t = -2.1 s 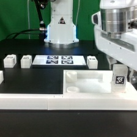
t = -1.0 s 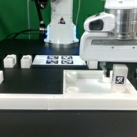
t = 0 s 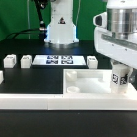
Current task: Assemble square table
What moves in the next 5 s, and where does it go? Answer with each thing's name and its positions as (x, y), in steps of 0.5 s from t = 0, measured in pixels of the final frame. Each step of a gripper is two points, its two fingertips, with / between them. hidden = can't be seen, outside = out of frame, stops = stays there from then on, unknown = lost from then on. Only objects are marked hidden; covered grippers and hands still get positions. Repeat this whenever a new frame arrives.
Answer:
white table leg: (120, 79) (120, 78) (120, 78) (117, 79) stops
gripper: (119, 76)/(127, 80) (124, 77)/(127, 81) (127, 77)/(126, 82) (127, 77)/(126, 82) (126, 70)/(129, 80) (125, 64)/(129, 73) (121, 53)/(133, 59) (117, 53)/(136, 57) (107, 59)/(129, 61) (105, 61)/(128, 60) (97, 63)/(117, 61)

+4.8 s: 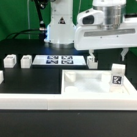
white table leg: (92, 62) (92, 62) (92, 62) (92, 62) (92, 62) (92, 62) (92, 62) (92, 62) (85, 47) (82, 52) (84, 51)
gripper: (98, 62)/(119, 60) (96, 62)/(117, 61) (90, 60)/(109, 61) (86, 58)/(104, 60) (86, 62)/(103, 63) (84, 62)/(102, 64) (88, 62)/(97, 63) (88, 62)/(96, 63) (82, 48)/(90, 48) (77, 50)/(86, 50) (79, 45)/(90, 44)

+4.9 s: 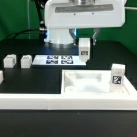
white table leg: (84, 50) (84, 54) (83, 48) (83, 54) (81, 65) (76, 68) (73, 72) (73, 75) (73, 76) stops
gripper: (79, 44)/(90, 43) (78, 46)/(90, 45) (77, 33)/(90, 33) (80, 43)/(92, 43) (76, 53)/(88, 53) (70, 57)/(83, 58) (69, 60)/(81, 61) (68, 66)/(80, 67) (67, 67)/(82, 68) (61, 67)/(87, 69) (60, 67)/(87, 69)

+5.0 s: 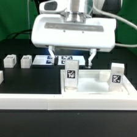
white table leg: (72, 76) (72, 76) (72, 76) (72, 76) (72, 76) (73, 76) (73, 76) (74, 76) (74, 76) (73, 76) (75, 76)
gripper: (60, 67)/(87, 69) (52, 60)/(78, 60) (63, 61)/(90, 61) (63, 63)/(89, 62) (64, 67)/(85, 67) (69, 67)/(80, 67) (72, 68)/(81, 70) (76, 68)/(80, 72) (77, 68)/(78, 72) (73, 68)/(91, 73) (58, 70)/(83, 71)

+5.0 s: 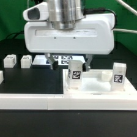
white table leg: (75, 76) (75, 75) (74, 75) (74, 75) (74, 76) (74, 77) (74, 77) (74, 77) (74, 77) (74, 77) (72, 77)
gripper: (58, 70)/(83, 71) (61, 74)/(87, 72) (63, 74)/(85, 73) (67, 73)/(78, 74) (67, 73)/(75, 76) (67, 74)/(67, 77) (70, 71)/(88, 75) (66, 73)/(92, 74) (68, 74)/(91, 74) (69, 74)/(81, 75) (66, 75)/(74, 77)

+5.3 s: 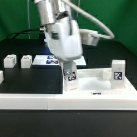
white table leg: (118, 74) (117, 78) (116, 79) (116, 79) (116, 79) (116, 79) (118, 78) (118, 78) (118, 78) (119, 78) (120, 79)
white table leg: (71, 76) (71, 78) (71, 78) (71, 78) (70, 78) (70, 78) (72, 78) (73, 78) (73, 78) (73, 78) (74, 79)
white square tabletop: (96, 81) (94, 83) (94, 83) (94, 83) (94, 83) (94, 83) (95, 83) (95, 83) stops
gripper: (65, 73)/(68, 75) (67, 72)/(67, 76) (67, 73)/(80, 77) (60, 75)/(81, 76) (62, 76)/(76, 77) (66, 76)/(73, 78) (76, 76)/(73, 80) (79, 74)/(72, 82) (76, 73)/(82, 82) (67, 75)/(87, 79) (72, 76)/(79, 79)

